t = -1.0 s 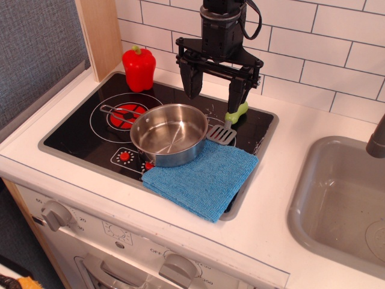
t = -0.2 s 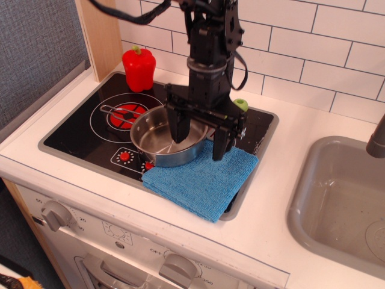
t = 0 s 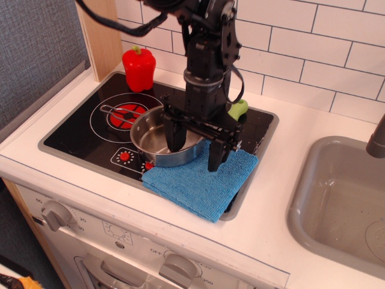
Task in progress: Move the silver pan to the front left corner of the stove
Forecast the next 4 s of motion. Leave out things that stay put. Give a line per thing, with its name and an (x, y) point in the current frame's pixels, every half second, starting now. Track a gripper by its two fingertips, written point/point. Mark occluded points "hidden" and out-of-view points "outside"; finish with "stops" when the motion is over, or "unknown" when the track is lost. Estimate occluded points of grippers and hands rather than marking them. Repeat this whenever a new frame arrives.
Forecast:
silver pan: (168, 135) (168, 135) (166, 137) (138, 113) (91, 118) (84, 124) stops
black robot gripper: (176, 151)/(213, 171) (186, 149)/(204, 161) (190, 146)/(199, 151) (155, 107)/(163, 112) (105, 107)/(114, 112) (106, 123)/(115, 128) (109, 129)/(119, 134) (121, 113)/(146, 121) (132, 96)/(173, 108)

